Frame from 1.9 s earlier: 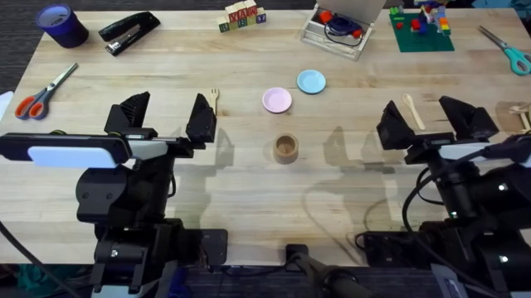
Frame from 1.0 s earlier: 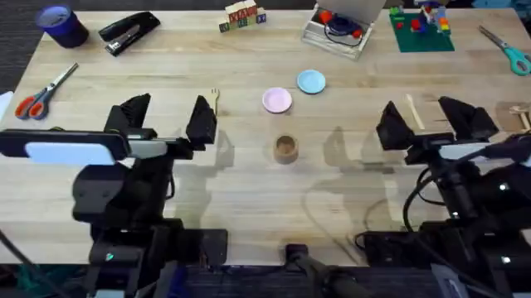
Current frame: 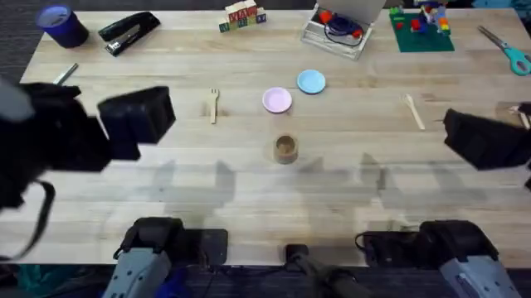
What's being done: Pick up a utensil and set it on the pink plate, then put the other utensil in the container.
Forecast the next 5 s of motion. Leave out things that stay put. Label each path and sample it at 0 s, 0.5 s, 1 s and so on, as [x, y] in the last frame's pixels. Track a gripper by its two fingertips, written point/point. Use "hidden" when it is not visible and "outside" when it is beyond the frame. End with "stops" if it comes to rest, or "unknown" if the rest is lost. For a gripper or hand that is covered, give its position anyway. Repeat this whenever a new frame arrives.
left gripper: [79, 88]/[168, 88] [124, 85]/[186, 90] [133, 87]/[194, 90] [150, 86]/[205, 88] [168, 84]/[218, 86] [184, 88]/[228, 89] [188, 93]/[230, 93] [192, 100]/[231, 98] [194, 101]/[232, 99] [196, 105]/[233, 103] [203, 106]/[226, 105]
right gripper: [448, 110]/[520, 105] [439, 121]/[438, 109] [431, 120]/[428, 109] stops

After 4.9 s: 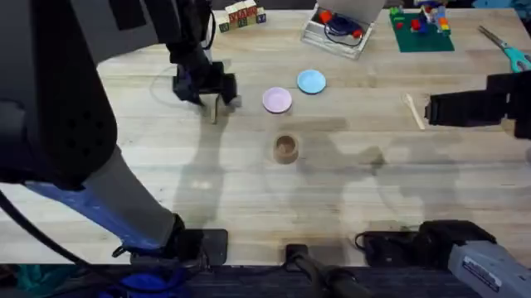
small wooden fork: [214, 105] [210, 109] [212, 86] [248, 84] [269, 83] [278, 86] [277, 90] [276, 94] [274, 97] stops
left gripper: [202, 106]/[227, 104] [206, 107]/[215, 108] [210, 84]/[216, 85] [247, 82]/[252, 84] [268, 80]/[274, 82] [277, 82]/[283, 84] [277, 86]/[282, 88] [275, 90]/[281, 93] [271, 93]/[283, 96] [267, 92]/[288, 99] [256, 68]/[297, 80]

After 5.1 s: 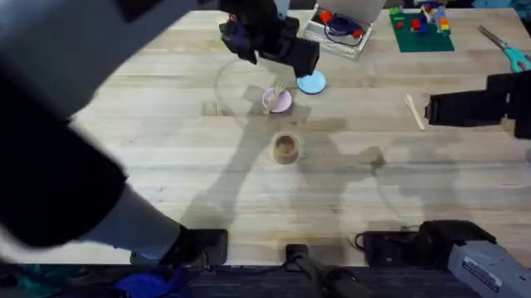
left gripper: [255, 64]/[299, 77] [231, 49]/[285, 77] [205, 43]/[269, 88] [172, 70]/[243, 137] [217, 109]/[263, 182] [238, 123]/[270, 195] stops
right gripper: [429, 121]/[426, 109] [429, 121]/[426, 109] [429, 121]/[426, 109] [429, 121]/[426, 109] [428, 124]/[425, 113] [423, 115]/[444, 108] [410, 107]/[455, 98] [401, 111]/[441, 103] [394, 116]/[430, 108] [392, 118]/[426, 109] [394, 117]/[425, 110]

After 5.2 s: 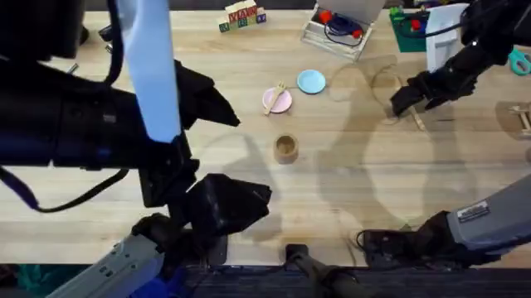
small wooden spoon: [413, 111] [412, 111] [415, 107] [435, 85] [447, 50] [429, 24] [417, 10] [403, 11] [368, 31] [333, 52] [321, 76]
left gripper: [241, 123]/[271, 197] [241, 123]/[271, 197] [241, 123]/[271, 197] [241, 123]/[271, 197] [241, 123]/[271, 197] [241, 123]/[271, 197] [241, 123]/[271, 197] [240, 124]/[271, 198] [237, 129]/[268, 203] [235, 136]/[265, 209] [234, 136]/[264, 208]
right gripper: [395, 116]/[425, 110] [404, 114]/[416, 111] [412, 109]/[417, 107] [431, 86]/[437, 85] [443, 50]/[449, 48] [426, 20]/[432, 17] [417, 2]/[421, 0] [405, 5]/[408, 5] [367, 33]/[370, 29] [331, 63]/[334, 58] [320, 87]/[322, 82]

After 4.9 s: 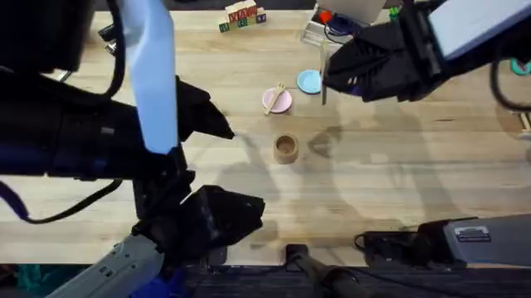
small wooden spoon: [324, 72] [311, 94] [298, 116] [293, 124] [288, 132] [283, 139] [281, 143] stops
right gripper: [323, 83]/[324, 78] [310, 101]/[312, 96] [297, 120]/[299, 115] [292, 125]/[293, 120] [287, 131]/[288, 125] [283, 136]/[283, 130] [281, 139]/[282, 133] [286, 152]/[275, 121] [285, 144]/[271, 110] [290, 101]/[283, 85] [314, 85]/[320, 70]

